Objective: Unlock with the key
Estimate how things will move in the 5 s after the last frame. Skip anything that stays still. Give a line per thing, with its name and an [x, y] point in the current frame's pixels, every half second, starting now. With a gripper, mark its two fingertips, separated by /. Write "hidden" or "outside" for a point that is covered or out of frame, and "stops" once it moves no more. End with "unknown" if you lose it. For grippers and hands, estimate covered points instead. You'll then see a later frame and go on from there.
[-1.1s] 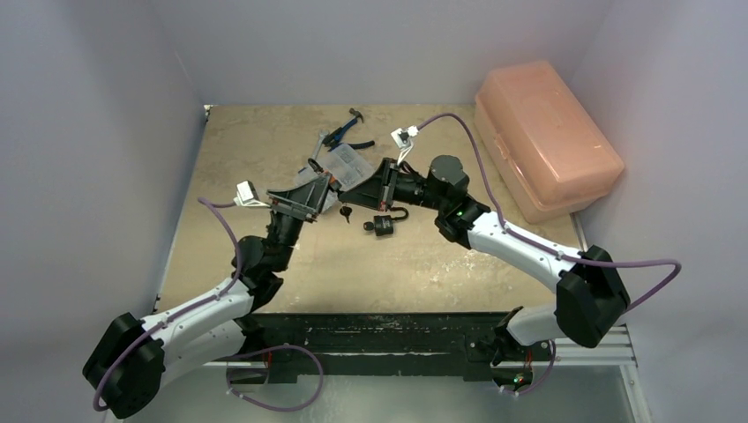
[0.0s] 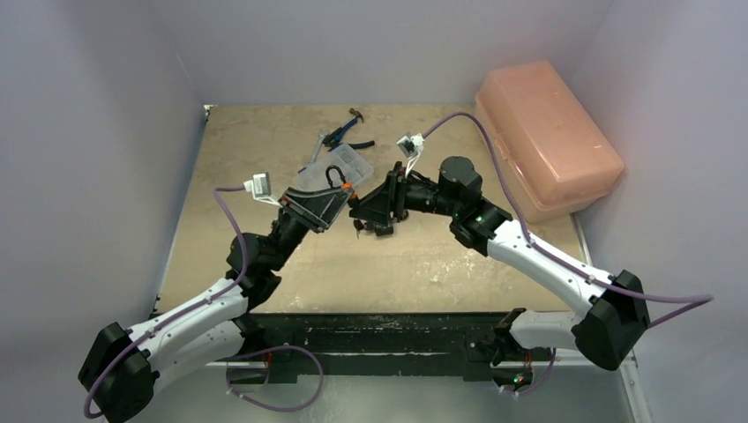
orange padlock: [342, 183] [356, 190] [360, 192] [359, 192] [358, 194] [362, 200] [370, 202] [368, 210] [369, 215] [366, 216] [372, 214]
black-headed keys: [356, 216] [368, 215] [372, 215] [375, 222] hidden hidden hidden hidden hidden hidden hidden
robot's left gripper: [350, 188]/[352, 190] [366, 197]/[370, 196] [366, 197]/[370, 194] [366, 197]/[368, 192] [365, 197]/[367, 192] [364, 203]/[367, 197] [350, 211]/[353, 199] [350, 214]/[353, 206] [353, 214]/[356, 209] [351, 213]/[353, 208] [343, 218]/[349, 213]
robot's right gripper: [351, 209]/[359, 201] [365, 217]/[384, 199] [355, 220]/[378, 199] [355, 207]/[379, 194] [359, 203]/[367, 198] [359, 210]/[369, 204] [371, 212]/[380, 207] [366, 220]/[375, 214] [366, 228]/[373, 222] stops

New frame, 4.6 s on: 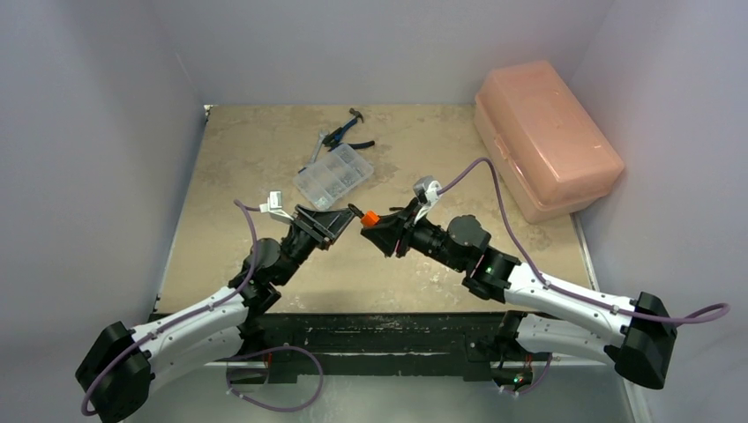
orange padlock: [365, 216] [375, 214] [364, 225] [332, 230] [316, 233] [316, 238] [319, 238] [341, 230] [346, 231] stops
black-headed keys: hidden hidden hidden [353, 247] [335, 248] [335, 251] [335, 250] hidden [368, 242] stops
robot's left gripper: [352, 213]/[354, 209] [329, 213]/[342, 209] [276, 207]/[313, 213] [264, 208]/[304, 214] [263, 209]/[303, 215] [263, 209]/[303, 215] [262, 209]/[302, 215] [262, 209]/[302, 215] [261, 209]/[301, 214] [261, 208]/[301, 214] [272, 187]/[314, 197]
robot's right gripper: [362, 229]/[369, 222] [372, 225]/[380, 220] [363, 235]/[370, 233] [329, 236]/[333, 238] [313, 238]/[317, 240] [316, 246]/[321, 248] [312, 236]/[328, 240] [331, 222]/[356, 222] [348, 207]/[377, 200] [389, 192]/[420, 180] [442, 206]/[471, 198]

